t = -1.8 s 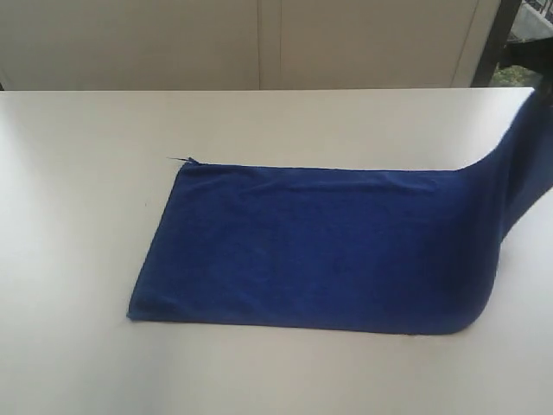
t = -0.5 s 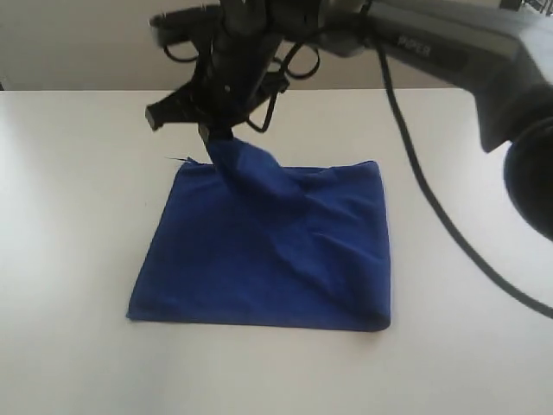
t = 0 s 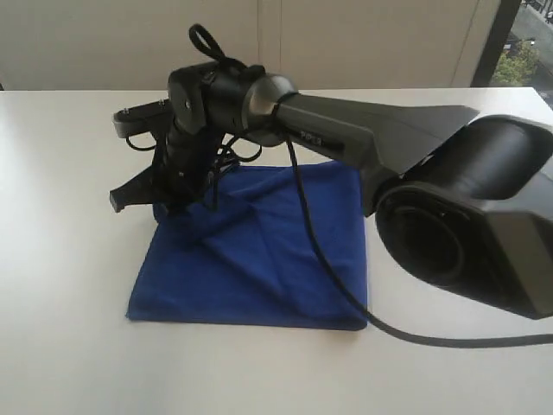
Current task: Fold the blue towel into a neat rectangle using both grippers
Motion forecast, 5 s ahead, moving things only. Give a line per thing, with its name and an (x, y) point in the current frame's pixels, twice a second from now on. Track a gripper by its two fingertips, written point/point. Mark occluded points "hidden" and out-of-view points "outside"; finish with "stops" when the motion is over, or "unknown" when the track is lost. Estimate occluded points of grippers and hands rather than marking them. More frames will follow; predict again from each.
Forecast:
blue towel: (258, 250) (258, 249) (258, 250) (286, 241) (305, 254) (316, 262) (314, 263) (307, 258) (300, 252) (294, 247) (291, 241)
robot's right gripper: (167, 205)/(168, 205) (170, 163)/(196, 156) (316, 165)/(316, 165) (382, 192)/(382, 192) (436, 245)/(436, 245) (426, 261)/(426, 261) (327, 195)/(327, 195) (215, 224)/(215, 224) (185, 231)/(185, 231) (205, 185)/(205, 185) (219, 168)/(219, 168)

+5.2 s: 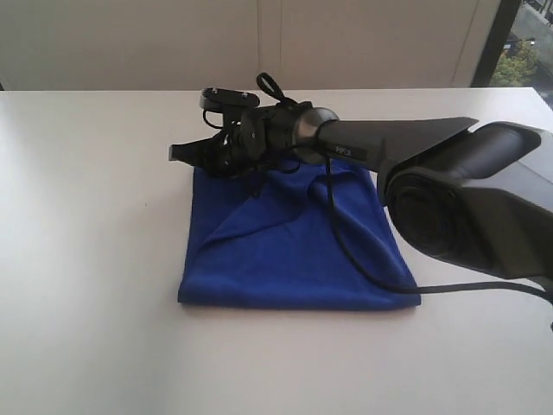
blue towel: (290, 239) (289, 235) (289, 235) (289, 234) (293, 231) (295, 229) stops
robot's left gripper: outside outside outside outside outside outside outside outside outside outside (166, 234)/(169, 234)
robot's right gripper: (208, 170)/(208, 170) (204, 153)/(204, 153) (311, 132)/(311, 132) (344, 153)/(344, 153) (346, 162)/(346, 162) (360, 161)/(360, 161) (363, 158)/(363, 158) (391, 113)/(391, 113) (394, 162)/(394, 162) (407, 229)/(407, 229) (374, 250)/(374, 250)

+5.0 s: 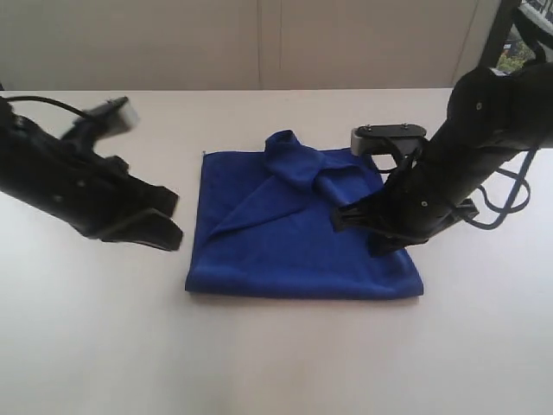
robot's left gripper: (166, 234)/(169, 234) (257, 260)/(260, 259) (246, 288)/(249, 288) (243, 291)/(246, 291) (239, 293)/(242, 293) (237, 296)/(239, 296) (237, 293)/(240, 293) (233, 286)/(235, 286) (221, 295)/(223, 296) (213, 295)/(215, 296) (207, 296)/(210, 297)
robot's right gripper: (374, 250)/(374, 250) (343, 259)/(343, 259) (342, 294)/(342, 294) (355, 298)/(355, 298) (372, 293)/(372, 293) (414, 291)/(414, 290) (431, 288)/(431, 288) stops

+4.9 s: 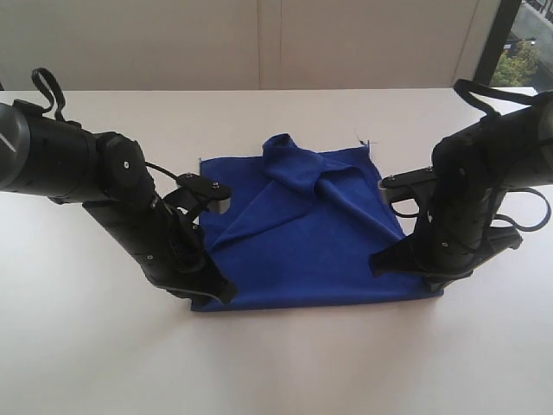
blue towel: (303, 233) (303, 236) (299, 245) (297, 246) (295, 248) stops
robot's left gripper: (207, 296)/(210, 297) (203, 299)/(206, 300) (193, 309)/(196, 310) (187, 313)/(190, 314) (212, 242)/(215, 243) (242, 180)/(245, 181) (293, 164)/(296, 165) (312, 156)/(335, 165) (313, 169)/(320, 172) (312, 141)/(316, 143) (294, 182)/(298, 183)
robot's right gripper: (432, 290)/(432, 290) (431, 297)/(431, 297) (438, 310)/(439, 310) (442, 306)/(442, 306) (424, 246)/(424, 246) (441, 201)/(441, 201) (458, 186)/(459, 186) (454, 196)/(454, 196) stops

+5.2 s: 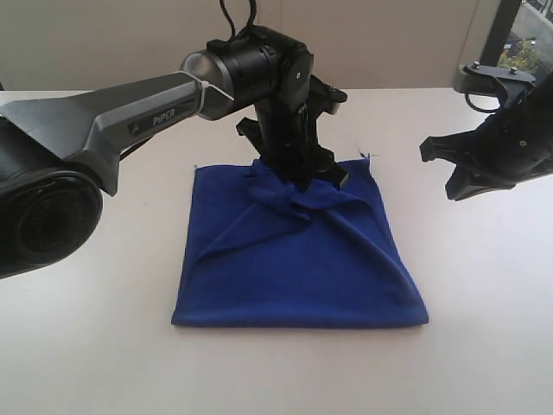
robot's left gripper: (289, 177)/(308, 185) (282, 171)/(311, 185) (282, 175)/(296, 182) (276, 169)/(279, 171) (257, 151)/(261, 154) (220, 204)/(223, 206) (259, 163)/(263, 165) (369, 122)/(373, 123) (287, 119)/(291, 120) (246, 138)/(249, 139) (251, 136)/(254, 137)
robot's right gripper: (451, 195)/(451, 195) (450, 194)/(450, 194) (449, 193)/(449, 193) (448, 192)/(448, 192) (432, 188)/(432, 188) (378, 193)/(378, 193) (372, 201)/(372, 201) (421, 201)/(421, 201) (412, 200)/(412, 200) (378, 205)/(382, 207) (357, 211)/(369, 221)

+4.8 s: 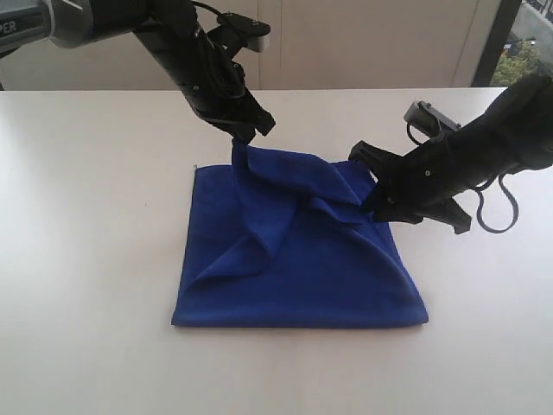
blue towel: (293, 247) (293, 247) (293, 247) (293, 247) (293, 247) (293, 247) (293, 245) (295, 239) (301, 223) (309, 208) (319, 216)
robot's left gripper: (249, 136)/(253, 137) (251, 135)/(255, 137) (254, 136)/(258, 137) (255, 135)/(259, 137) (256, 135)/(259, 137) (257, 135)/(260, 137) (257, 135)/(260, 137) (249, 121)/(253, 122) (219, 94)/(222, 96) (206, 85)/(211, 87) (151, 120)/(157, 122)
robot's right gripper: (362, 209)/(374, 217) (353, 213)/(363, 223) (351, 215)/(361, 226) (348, 221)/(357, 233) (352, 225)/(362, 236) (350, 221)/(360, 233) (356, 226)/(356, 226) (378, 182)/(378, 183) (450, 115)/(450, 115) (486, 108)/(487, 108) (512, 118)/(513, 118)

